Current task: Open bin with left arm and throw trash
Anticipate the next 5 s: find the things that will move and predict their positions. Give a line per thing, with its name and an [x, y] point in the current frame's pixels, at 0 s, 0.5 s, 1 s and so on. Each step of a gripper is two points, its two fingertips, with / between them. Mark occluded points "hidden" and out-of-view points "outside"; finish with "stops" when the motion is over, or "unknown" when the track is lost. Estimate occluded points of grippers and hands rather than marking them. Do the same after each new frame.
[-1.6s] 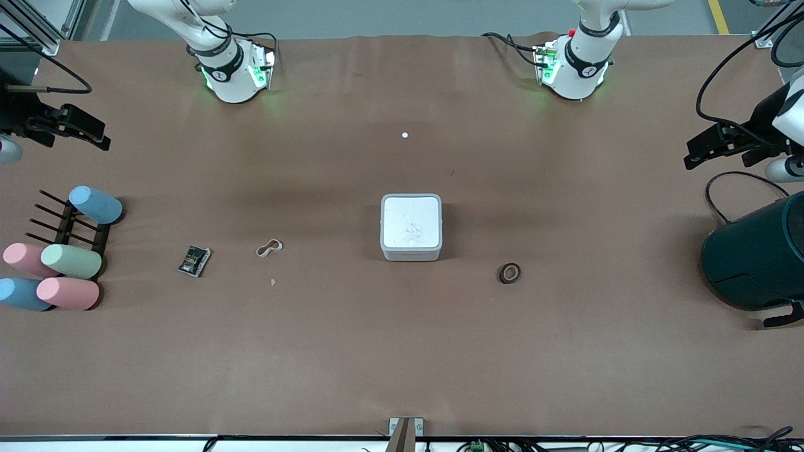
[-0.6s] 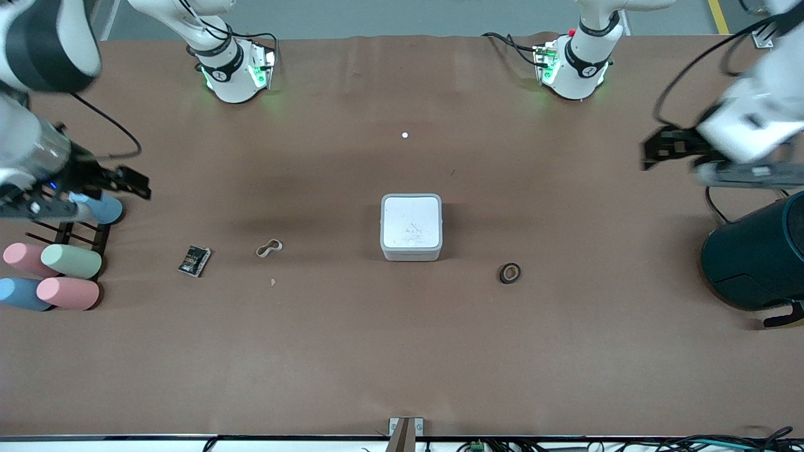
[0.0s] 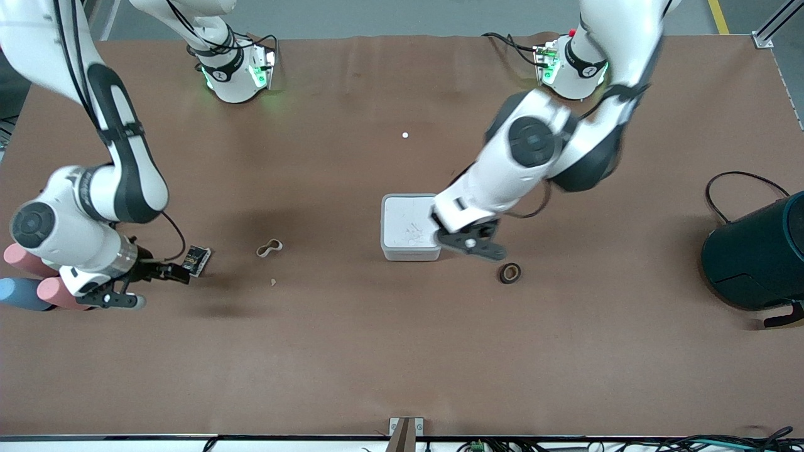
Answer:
white bin lid: [411, 221] [411, 218] [411, 215] [411, 210] [411, 193] stops
small black packet: [195, 261] [196, 261] [197, 260] [199, 260] [201, 261] [228, 258] [317, 251] [397, 233] [407, 223] stops
robot's left gripper: [452, 234]/[453, 234] [403, 242]/[404, 242] [404, 242]/[404, 242] [444, 238]/[445, 238] [498, 270]/[521, 277] [488, 271]/[521, 282] [495, 273]/[522, 282] [503, 276]/[518, 281] [507, 277]/[523, 281] [485, 264]/[500, 267] [454, 249]/[469, 252]
robot's right gripper: [150, 278]/[185, 280] [171, 284]/[202, 288] [172, 267]/[202, 272] [186, 266]/[199, 268] [188, 270]/[194, 271] [216, 265]/[223, 267] [309, 260]/[316, 261] [397, 239]/[403, 239] [400, 230]/[406, 230] [392, 228]/[413, 228] [360, 227]/[396, 230]

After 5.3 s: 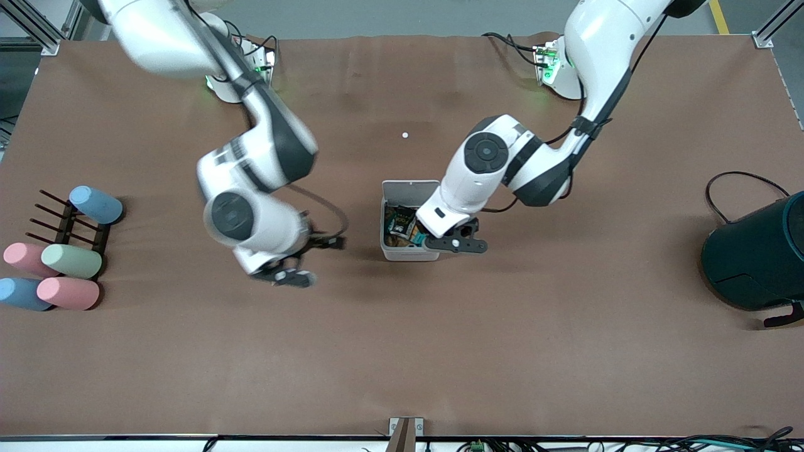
beige looped band: hidden [269, 247] [269, 247] [269, 247] [269, 250] [280, 267] [345, 251] hidden hidden hidden hidden
robot's left gripper: [431, 238]/[446, 240] [423, 239]/[438, 240] [416, 236]/[436, 237] [413, 240]/[449, 242] [504, 251]/[547, 246] [590, 219]/[639, 217] [689, 174]/[745, 174] [704, 176]/[759, 173] stops
robot's right gripper: [302, 239]/[338, 244] [228, 241]/[259, 248] [253, 235]/[277, 252] [258, 232]/[278, 251] [266, 243]/[272, 249] [282, 261]/[283, 262] [355, 240]/[357, 241] [400, 214]/[402, 215] [404, 213]/[406, 214] [396, 209]/[417, 215] [375, 209]/[410, 220]

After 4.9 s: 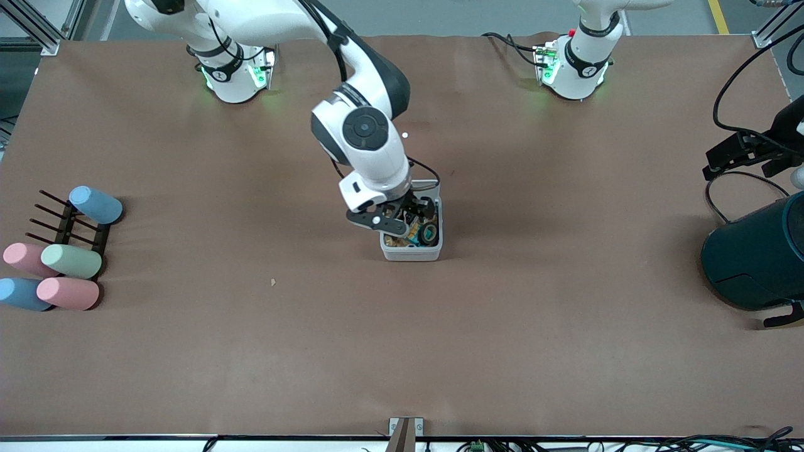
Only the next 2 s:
robot's right gripper: [386, 209]/[420, 219] [255, 197]/[296, 210] [126, 168]/[173, 171] [61, 159]/[111, 156] [62, 153]/[114, 149]

